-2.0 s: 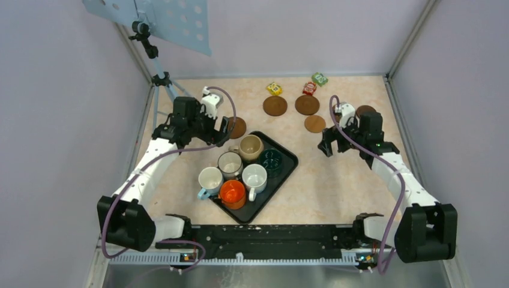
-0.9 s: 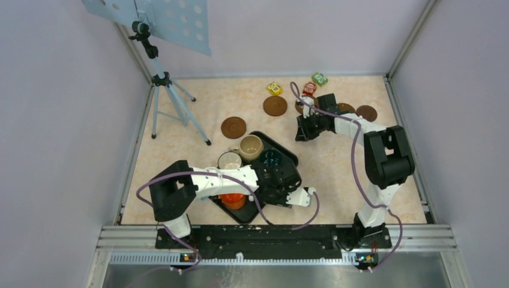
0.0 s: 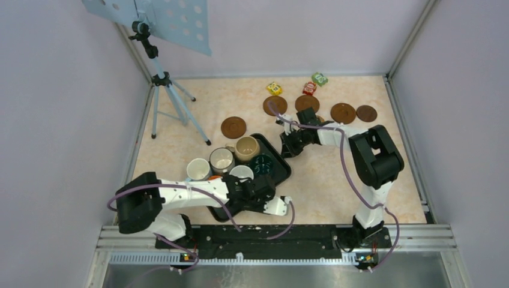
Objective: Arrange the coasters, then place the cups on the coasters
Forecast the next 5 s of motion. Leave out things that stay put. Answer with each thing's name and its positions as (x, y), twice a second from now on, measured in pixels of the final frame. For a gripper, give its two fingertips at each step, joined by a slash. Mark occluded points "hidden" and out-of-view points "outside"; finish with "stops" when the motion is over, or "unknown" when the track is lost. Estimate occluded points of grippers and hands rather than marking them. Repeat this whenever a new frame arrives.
black tray: (241, 177) (222, 179) stops
dark green cup: (262, 166) (246, 176) hidden (250, 174) stops
beige cup: (247, 148) (238, 157) stops
white cup with dark rim: (222, 161) (209, 158) (208, 158) (208, 158) hidden (208, 158) stops
light blue cup: (198, 171) (182, 160) (181, 158) hidden (181, 158) stops
white mug: (241, 177) (217, 180) (213, 182) stops
orange cup: (216, 187) (190, 181) stops
light wooden coaster: (315, 123) (315, 123) (315, 123) (315, 123) (315, 123) (315, 123) (315, 124) (315, 126) (310, 137) (302, 158) (302, 176)
dark wooden coaster: (366, 113) (366, 113) (366, 113) hidden (366, 113) (366, 113) (366, 113) (366, 115) (362, 128) (358, 143) (353, 159)
robot's left gripper: (256, 197)/(254, 204) (227, 196)/(226, 210) (252, 175)/(252, 198) (282, 122)/(289, 143) (291, 99)/(304, 114) (286, 90)/(301, 101) (295, 95)/(308, 107) (305, 114)/(315, 126) (301, 130)/(307, 139) (289, 150)/(294, 160) (294, 168)/(297, 179)
robot's right gripper: (280, 158)/(281, 157) (267, 173)/(268, 172) (270, 161)/(274, 156) (312, 118)/(320, 116) (340, 107)/(349, 106) (350, 100)/(360, 100) (361, 108)/(366, 109) (362, 118)/(365, 118) (359, 133)/(362, 133) (350, 149)/(352, 148) (345, 166)/(347, 164)

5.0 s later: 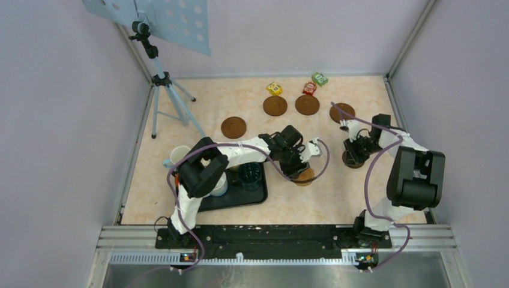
dark wooden coaster: (353, 158) (352, 169) stops
brown round coaster: (307, 105) (307, 105) (307, 105) (307, 105) (307, 105) (307, 105) (308, 109) (312, 126) (307, 142) (304, 145) (304, 144)
brown round coaster: (343, 113) (343, 113) (343, 113) (343, 113) (342, 113) (341, 113) (340, 114) (339, 121) (340, 137) (340, 142) (340, 142)
robot's left gripper: (294, 167)/(297, 178) (295, 169)/(298, 183) (292, 113)/(303, 128) (294, 96)/(308, 107) (293, 93)/(308, 103) (294, 95)/(307, 106) (296, 104)/(305, 112) (302, 124)/(308, 131) (294, 138)/(299, 146) (289, 139)/(298, 151) (290, 160)/(296, 173)
robot's right gripper: (345, 164)/(347, 163) (347, 163)/(353, 160) (350, 126)/(362, 123) (351, 114)/(363, 115) (345, 109)/(357, 109) (343, 110)/(353, 110) (344, 114)/(351, 113) (343, 121)/(349, 120) (346, 137)/(352, 136) (348, 137)/(360, 135) (352, 153)/(361, 149)

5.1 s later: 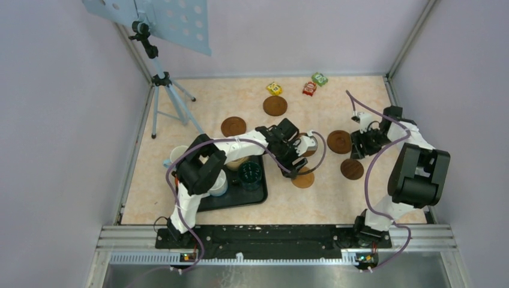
dark wooden coaster: (352, 169) (348, 171) (345, 174) stops
brown round coaster: (274, 106) (274, 106) (274, 106) (274, 106) (274, 106) (274, 106) (275, 106) (282, 106) (305, 106) (328, 110) (340, 113)
brown round coaster: (233, 127) (233, 127) (233, 127) (233, 127) (233, 127) (233, 127) (237, 127) (248, 124) (268, 120) (288, 118) (299, 115)
robot's left gripper: (290, 164)/(295, 177) (292, 168)/(296, 180) (295, 171)/(298, 180) (278, 129)/(287, 141) (245, 111)/(258, 120) (235, 121)/(250, 129) (237, 128)/(249, 135) (254, 123)/(261, 127) (273, 120)/(279, 124) (296, 118)/(304, 125) (305, 116)/(313, 124)
robot's right gripper: (351, 158)/(360, 154) (349, 167)/(355, 164) (343, 168)/(349, 165) (336, 144)/(343, 140) (298, 108)/(307, 105) (285, 109)/(295, 107) (282, 103)/(291, 102) (293, 102)/(298, 101) (316, 107)/(320, 105) (342, 111)/(347, 110) (352, 114)/(356, 113)

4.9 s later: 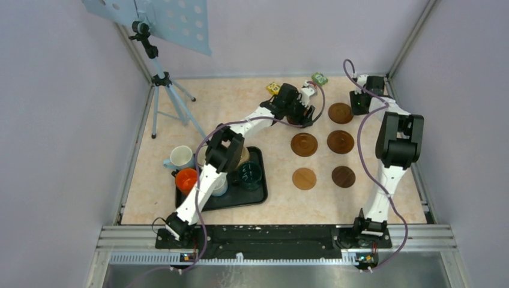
robot's left gripper: (304, 116)/(313, 124) (304, 112)/(315, 121) (302, 110)/(313, 120) (300, 108)/(311, 119) (300, 95)/(312, 108) (278, 107)/(289, 126) (228, 140)/(238, 160) (208, 144)/(222, 160) (230, 156)/(235, 169) (234, 178)/(236, 189) (239, 186)/(240, 196)
robot's right gripper: (352, 113)/(357, 112) (350, 115)/(355, 114) (347, 115)/(352, 114) (342, 115)/(347, 114) (336, 105)/(346, 104) (340, 94)/(351, 89) (313, 144)/(322, 136) (291, 144)/(299, 135) (286, 170)/(291, 162) (268, 179)/(270, 175) (265, 182)/(266, 179)

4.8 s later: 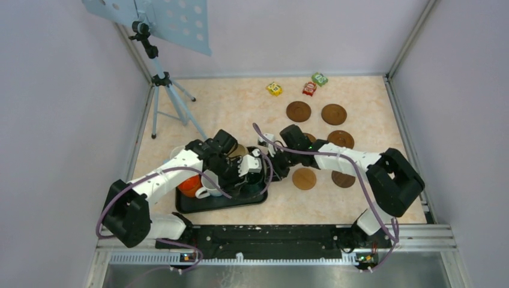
dark green cup: (250, 174) (250, 174) (249, 171) (249, 168) (249, 167) (250, 169) (253, 166) (286, 134) (331, 103) (335, 104) (339, 105)
robot's left gripper: (237, 184)/(238, 194) (243, 187)/(244, 202) (248, 184)/(249, 202) (241, 154)/(248, 174) (208, 133)/(226, 147) stops
robot's right gripper: (264, 181)/(266, 178) (260, 179)/(262, 177) (258, 166)/(261, 163) (263, 158)/(271, 149) (253, 177)/(262, 166) (257, 180)/(262, 174) (262, 178)/(264, 176) (299, 143)/(301, 142) (337, 115)/(339, 114) (339, 117)/(341, 116) (344, 117)/(346, 116)

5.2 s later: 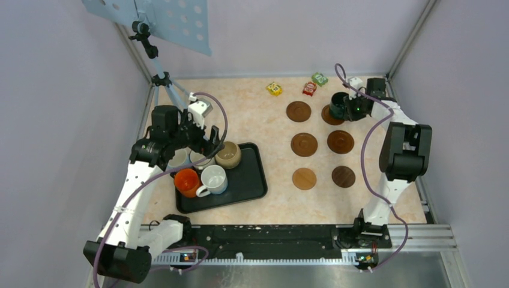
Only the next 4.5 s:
beige cup: (227, 155) (227, 155) (227, 155) (227, 155) (227, 155) (227, 155) (227, 155) (230, 157) (233, 161) (236, 163)
robot's left gripper: (206, 133)/(224, 145) (206, 133)/(223, 144) (205, 133)/(223, 144) (206, 134)/(223, 146) (205, 136)/(224, 143) (203, 134)/(223, 133) (206, 139)/(227, 136) (216, 143)/(236, 142) (240, 147)/(259, 152) (253, 154)/(267, 167)
robot's right gripper: (345, 117)/(347, 116) (344, 117)/(346, 117) (341, 119)/(347, 116) (339, 111)/(352, 105) (320, 108)/(332, 100) (321, 115)/(333, 107) (322, 115)/(334, 107) (322, 115)/(334, 107) (322, 119)/(334, 111) (316, 124)/(326, 116)

